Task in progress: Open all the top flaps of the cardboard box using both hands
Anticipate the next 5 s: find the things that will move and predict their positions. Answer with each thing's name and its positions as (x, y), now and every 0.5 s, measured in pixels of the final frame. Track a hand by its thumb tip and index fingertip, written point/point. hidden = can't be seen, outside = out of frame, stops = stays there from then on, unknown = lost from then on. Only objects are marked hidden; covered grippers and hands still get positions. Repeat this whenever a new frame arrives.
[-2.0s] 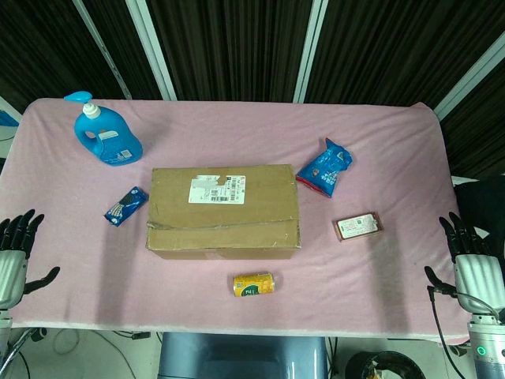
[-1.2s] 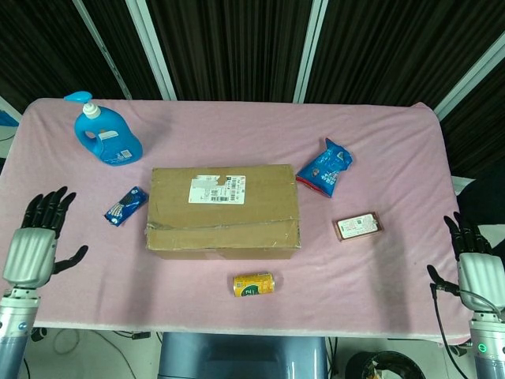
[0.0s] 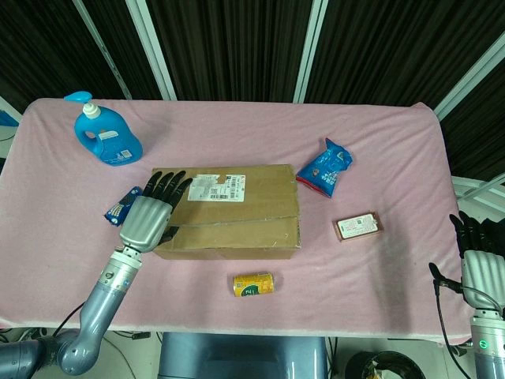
left robot hand: (177, 227)/(192, 179) (177, 170)/(189, 126) (166, 132)/(174, 85) (154, 149)/(159, 98) (103, 207)/(101, 158) (70, 241)/(58, 192) (63, 246)/(48, 197) stops
right robot hand: (430, 264)/(451, 215) (428, 263)/(449, 214) (432, 261)/(454, 213) (431, 258)/(453, 209) (401, 238)/(410, 187) (348, 204)/(332, 153) (287, 189)/(268, 159) (272, 190)/(256, 167) (274, 191)/(260, 170) (275, 194)/(262, 173) (268, 192)/(253, 167)

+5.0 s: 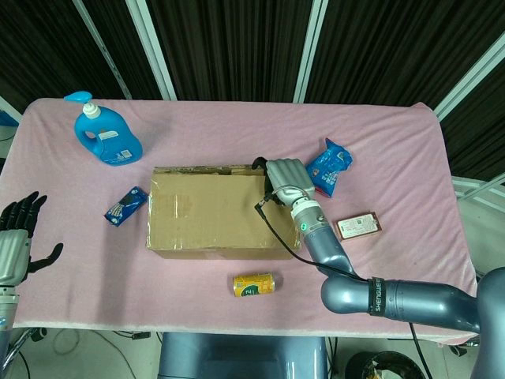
brown cardboard box: (224, 212) (223, 212) (213, 218) (207, 234) (208, 236) (209, 236) (209, 236) (213, 243) stops
left robot hand: (62, 244)/(46, 196) (63, 244)/(48, 196) (62, 243)/(47, 196) (63, 243)/(49, 196) (63, 243)/(49, 196) (63, 243)/(49, 196) (63, 243)/(49, 196) (63, 243)/(49, 195) (67, 238)/(58, 191) (95, 219)/(104, 181) (161, 206)/(190, 188)
right robot hand: (268, 192)/(253, 167) (259, 188)/(245, 160) (246, 197)/(230, 168) (243, 210)/(224, 181) (253, 211)/(231, 178) (260, 220)/(234, 186) (287, 226)/(261, 189) (323, 238)/(299, 200) (344, 225)/(329, 189) (376, 218)/(374, 179) (383, 218)/(384, 179)

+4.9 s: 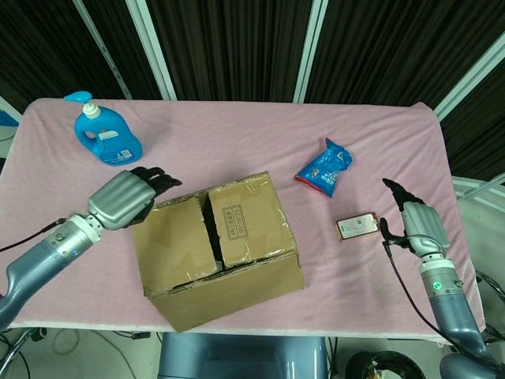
left robot hand: (151, 202)/(181, 183) (200, 220)/(224, 209) (213, 236)/(235, 227) (217, 241)/(233, 236) (213, 240)/(231, 231) (193, 252)/(212, 246) (162, 260)/(182, 253) (131, 268)/(152, 258) (99, 269)/(125, 255) (86, 251)/(103, 210) (69, 243)/(61, 190)
right robot hand: (383, 219)/(383, 179) (383, 217)/(385, 178) (380, 223)/(381, 183) (380, 222)/(382, 182) (380, 222)/(382, 182) (380, 222)/(382, 182) (379, 222)/(380, 184) (378, 223)/(379, 184) (376, 224)/(377, 186) (375, 226)/(374, 186) (357, 218)/(348, 178)

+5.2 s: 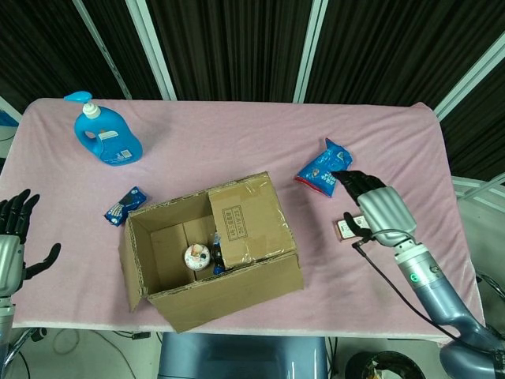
brown cardboard box: (211, 248) (211, 248) (211, 248) (211, 248) (211, 248) (215, 248) (217, 248) (221, 245) (226, 241) (235, 236) (243, 233)
small white printed cup: (197, 257) (197, 257) (197, 257) (197, 257) (197, 257) (201, 257) (205, 257) (207, 254) (211, 247) (219, 242) (226, 238)
cola bottle with blue label: (223, 246) (223, 246) (223, 246) (223, 246) (223, 246) (227, 246) (230, 245) (233, 242) (237, 236) (247, 230) (254, 226)
red can: hidden hidden hidden hidden hidden hidden hidden hidden (277, 244) (287, 238) (296, 234)
left robot hand: (58, 245)/(39, 196) (49, 245)/(24, 197) (48, 244)/(23, 197) (48, 244)/(23, 196) (48, 243)/(23, 196) (49, 244)/(24, 197) stops
right robot hand: (346, 213)/(331, 173) (276, 223)/(246, 200) (226, 242)/(194, 226) (218, 250)/(190, 233) (219, 253)/(197, 235) (229, 256)/(206, 225) (236, 255)/(212, 223) (241, 251)/(218, 218) (251, 239)/(227, 204) (266, 228)/(241, 192) (279, 222)/(255, 181)

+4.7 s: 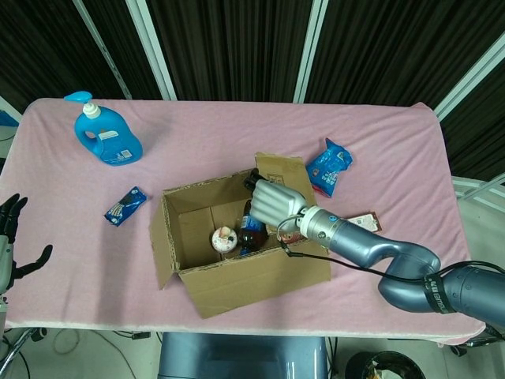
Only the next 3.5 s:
brown cardboard box: (241, 234) (244, 232) (244, 231) (249, 226) (260, 217) (265, 213) (271, 213) (267, 215)
blue snack bag: (324, 168) (324, 168) (324, 168) (325, 168) hidden hidden (342, 165) (342, 165)
small white printed cup: (224, 239) (227, 238) (227, 237) (230, 229) (235, 216) (238, 210) stops
cola bottle with blue label: (252, 227) (256, 225) (256, 224) (258, 217) (263, 207) (266, 203) stops
red can: (294, 235) (297, 234) (297, 233) (299, 226) (303, 217) stops
right robot hand: (274, 226)/(249, 187) (283, 220)/(259, 178) (293, 204)/(272, 156) (309, 189)/(293, 140) (332, 178)/(310, 142) (350, 175)/(323, 148) (391, 169)/(366, 140) (410, 183)/(382, 150)

